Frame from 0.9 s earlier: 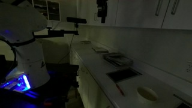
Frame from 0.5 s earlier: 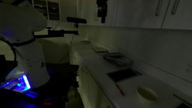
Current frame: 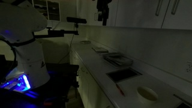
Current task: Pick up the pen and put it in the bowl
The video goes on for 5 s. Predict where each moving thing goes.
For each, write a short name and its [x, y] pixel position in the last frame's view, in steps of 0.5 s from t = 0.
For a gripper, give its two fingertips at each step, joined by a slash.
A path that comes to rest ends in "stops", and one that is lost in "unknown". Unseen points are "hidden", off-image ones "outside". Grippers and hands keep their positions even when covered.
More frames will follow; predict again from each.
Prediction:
red pen: [120, 90] [120, 90] [120, 90] [120, 90] [120, 90] [120, 90] [120, 90] [121, 89] [125, 86] [136, 87] [143, 89]
gripper: [101, 21]/[104, 25] [105, 49]/[112, 48] [107, 68]/[116, 66] [107, 69]/[117, 67] [111, 81]/[120, 78] [118, 89]/[127, 87] [120, 92]/[125, 91] [122, 92]/[123, 92] [126, 89]/[127, 89] [136, 89]/[138, 88] [146, 90]/[148, 90]

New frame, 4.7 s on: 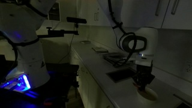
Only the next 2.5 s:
red pen: [140, 88] [144, 90] [148, 92] [150, 95] [148, 98] [148, 98]
gripper: [141, 90]/[143, 90] [146, 90]/[149, 90] [148, 91]/[150, 91] [150, 94]/[152, 94] [148, 94]/[154, 95] [145, 87]/[158, 88]

